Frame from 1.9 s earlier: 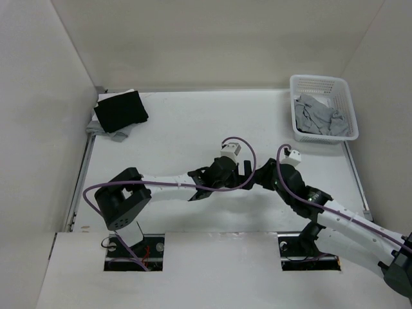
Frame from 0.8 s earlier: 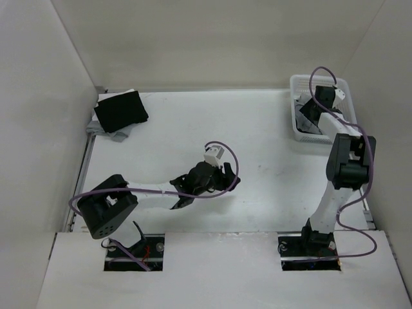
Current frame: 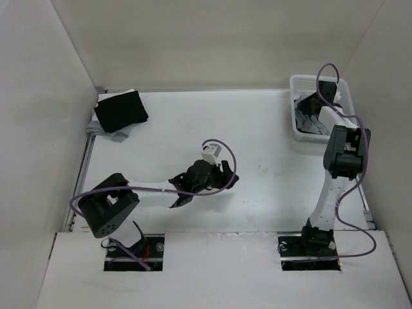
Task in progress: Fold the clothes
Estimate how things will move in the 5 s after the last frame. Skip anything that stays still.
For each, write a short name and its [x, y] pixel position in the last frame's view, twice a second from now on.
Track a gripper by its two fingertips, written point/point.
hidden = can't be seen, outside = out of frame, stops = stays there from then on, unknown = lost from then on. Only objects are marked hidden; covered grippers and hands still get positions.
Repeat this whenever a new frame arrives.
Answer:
gray tank top: [317, 117] [310, 103] [270, 126] [217, 177] [215, 166] [214, 162] [214, 162] [220, 174] [222, 158] [214, 181] [213, 185]
robot's left gripper: [227, 175]/[238, 177] [226, 173]/[237, 175] [193, 154]/[203, 151] [172, 157]/[182, 151] [180, 175]/[191, 171] [188, 174]/[194, 171] [192, 164]/[194, 163] [162, 148]/[164, 147] [175, 151]/[177, 150] [167, 131]/[169, 130] [169, 164]/[172, 163]
robot's right gripper: [299, 106]/[299, 106] [318, 81]/[318, 81] [326, 48]/[326, 48] [221, 92]/[221, 92] [237, 102]/[237, 102] [242, 165]/[248, 166] [245, 157]/[245, 157] [262, 141]/[262, 141] [244, 132]/[244, 132] [252, 113]/[252, 113] [253, 145]/[253, 145]

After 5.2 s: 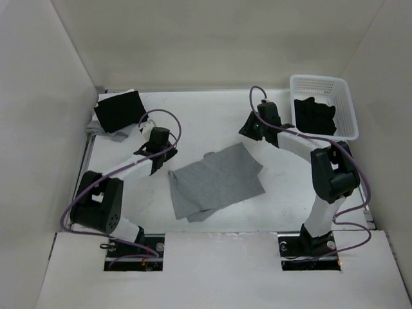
gray tank top: [215, 182] [215, 182] [215, 173] [215, 164] [215, 164] [215, 164] [215, 164] [215, 164] [215, 164] [216, 159] [217, 150]
robot's left gripper: [170, 151]/[174, 149] [177, 153]/[179, 152] [189, 185]/[193, 183] [192, 156]/[196, 154] [163, 170]/[168, 166] [161, 175]/[166, 171] [165, 173]/[167, 172] [174, 171]/[175, 171] [174, 174]/[175, 174] [173, 173]/[174, 172] [164, 143]/[165, 143]
robot's right gripper: [240, 132]/[244, 134] [256, 156]/[256, 156] [248, 172]/[248, 172] [237, 162]/[237, 162] [233, 151]/[235, 151] [236, 163]/[239, 163] [238, 164]/[241, 165] [249, 184]/[257, 186] [246, 190]/[253, 192] [249, 190]/[249, 190] [266, 153]/[266, 153]

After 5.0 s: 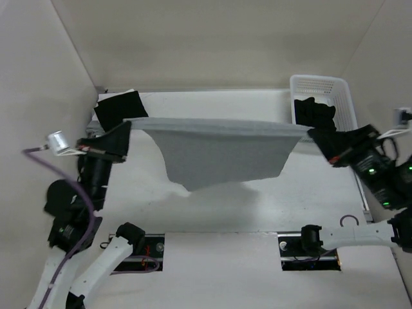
gray tank top: [218, 149] [208, 152] [206, 157] [209, 73] [204, 100] [205, 149] [206, 149] [208, 140] [209, 128] stops
robot's left gripper: [128, 120]/[129, 120] [121, 98]/[123, 97] [159, 95]/[160, 94] [127, 31]/[128, 30] [153, 125]/[155, 124] [146, 176]/[148, 175] [154, 154]/[155, 153] [164, 99]/[165, 98] [164, 101]/[172, 93] [162, 142]/[169, 135] [161, 155]/[167, 148]
robot's right gripper: [308, 127]/[308, 127] [295, 101]/[295, 101] [243, 87]/[243, 87] [270, 12]/[270, 12] [247, 140]/[247, 140] [246, 208]/[246, 208] [252, 172]/[252, 172] [259, 120]/[259, 120] [250, 99]/[255, 103] [248, 141]/[251, 142] [247, 156]/[254, 159]

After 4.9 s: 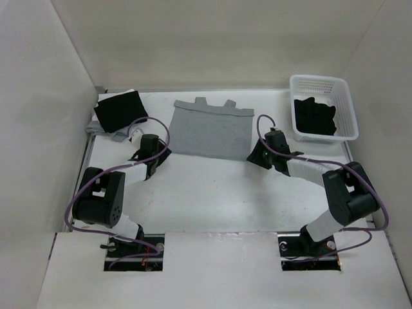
gray tank top: [209, 131] [209, 131] [209, 131] [208, 138] [197, 169] [206, 181] [210, 158] [212, 159] [213, 166] stops
robot's left gripper: [161, 156]/[167, 149] [163, 152]/[167, 149] [165, 150]/[166, 149] [159, 139]/[160, 138] [119, 124]/[119, 123] [160, 140]/[161, 139] [164, 118]/[165, 118] [161, 144]/[162, 143] [159, 168]/[161, 166] [175, 167]/[178, 164] [203, 170]/[207, 169]
robot's right gripper: [248, 158]/[255, 161] [246, 157]/[252, 160] [247, 157]/[247, 157] [253, 150]/[253, 150] [274, 153]/[274, 153] [257, 147]/[257, 147] [255, 120]/[255, 120] [262, 150]/[262, 150] [261, 176]/[261, 176] [259, 168]/[268, 173] [253, 167]/[259, 171]

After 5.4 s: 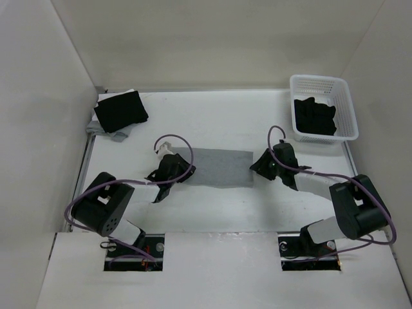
gray tank top: [210, 167] [207, 167] [215, 169] [213, 169] [204, 167] [202, 167] [202, 167] [203, 166] [212, 156] [173, 135] [122, 113]
robot's left gripper: [192, 169]/[194, 167] [206, 167]/[209, 166] [207, 162]/[210, 161] [192, 147]/[195, 145] [169, 147]/[172, 144] [187, 159]/[191, 157] [169, 185]/[180, 175] [187, 170]/[191, 165] [196, 145]/[198, 144] [153, 91]/[154, 89] [99, 134]/[102, 113]
robot's right gripper: [251, 168]/[256, 171] [243, 169]/[248, 172] [252, 175]/[252, 175] [230, 157]/[230, 157] [181, 159]/[185, 160] [207, 150]/[207, 150] [231, 163]/[240, 164] [232, 163]/[241, 164] [233, 163]/[242, 163] [234, 163]/[243, 163] [232, 166]/[240, 165]

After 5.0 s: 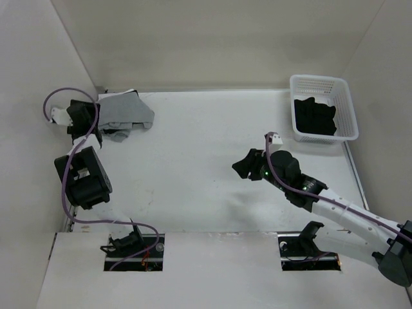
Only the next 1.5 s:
robot's left gripper: [92, 121]/[95, 104] [141, 121]/[152, 103] [221, 140]/[242, 136] unknown
robot's right gripper: [233, 165]/[241, 164] [237, 165]/[237, 165] [245, 171]/[255, 172] unknown

